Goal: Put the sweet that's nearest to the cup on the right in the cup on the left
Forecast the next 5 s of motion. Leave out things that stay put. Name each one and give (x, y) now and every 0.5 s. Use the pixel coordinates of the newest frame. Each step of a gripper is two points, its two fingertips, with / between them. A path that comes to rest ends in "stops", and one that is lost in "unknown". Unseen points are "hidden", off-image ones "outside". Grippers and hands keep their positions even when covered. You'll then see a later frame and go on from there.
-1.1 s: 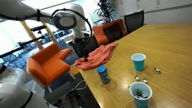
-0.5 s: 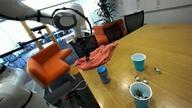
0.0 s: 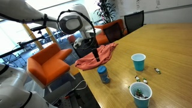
green-wrapped sweet: (133, 87) (133, 87) (133, 87) (133, 87) (133, 87) hidden hidden (135, 80) (136, 65) (137, 53) (140, 53)
gripper: (99, 61)/(97, 56) (113, 71)/(113, 63) (121, 80)/(122, 72) (126, 87)/(127, 78) (129, 89)/(130, 80) (132, 90)/(134, 81) (134, 86)/(134, 84) (135, 80)/(135, 78) (137, 63)/(137, 60) (138, 53)/(138, 50) (141, 53)/(141, 49)

